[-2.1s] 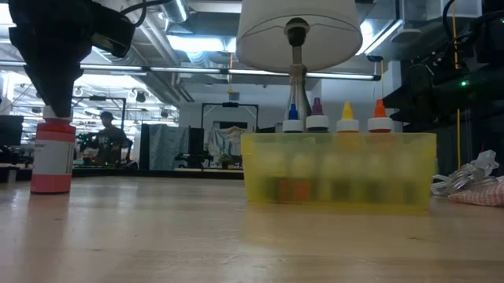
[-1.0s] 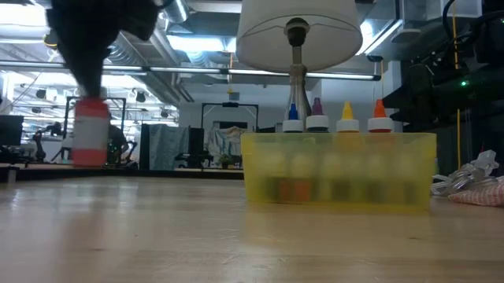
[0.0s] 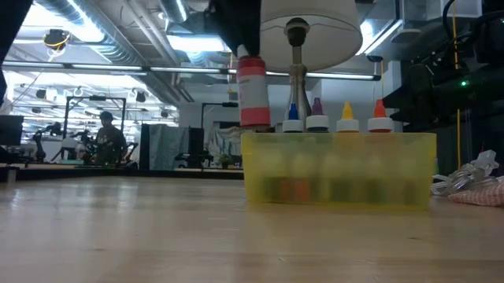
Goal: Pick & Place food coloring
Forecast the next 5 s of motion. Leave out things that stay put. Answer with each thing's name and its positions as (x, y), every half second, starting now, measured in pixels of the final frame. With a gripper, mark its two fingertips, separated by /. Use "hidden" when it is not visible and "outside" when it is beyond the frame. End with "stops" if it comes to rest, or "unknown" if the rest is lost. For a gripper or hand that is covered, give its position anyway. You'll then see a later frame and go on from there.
pink food coloring bottle: (253, 81) (264, 100) (283, 104) (289, 134) (302, 147) stops
robot's left gripper: (246, 64)/(252, 57) (258, 78)/(265, 72) (275, 82)/(282, 77) (282, 110)/(289, 107) (284, 121)/(293, 117) (278, 94)/(295, 82) (289, 54)/(308, 16) (227, 40)/outside (179, 37)/(167, 13) (143, 62)/(139, 46) (136, 71)/(135, 56)

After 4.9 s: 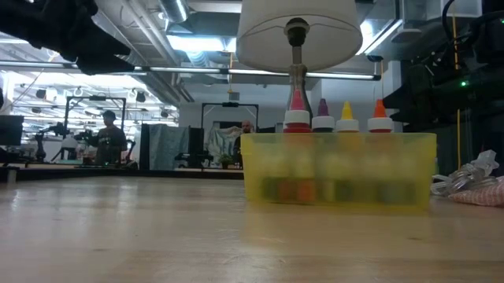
robot's left gripper: (136, 71)/(133, 56) (134, 74)/(134, 60) (137, 91)/(133, 78) (137, 91)/(131, 79) (127, 113)/(122, 100) (126, 106)/(136, 93) (143, 60)/(132, 40) (143, 79)/(137, 64) stops

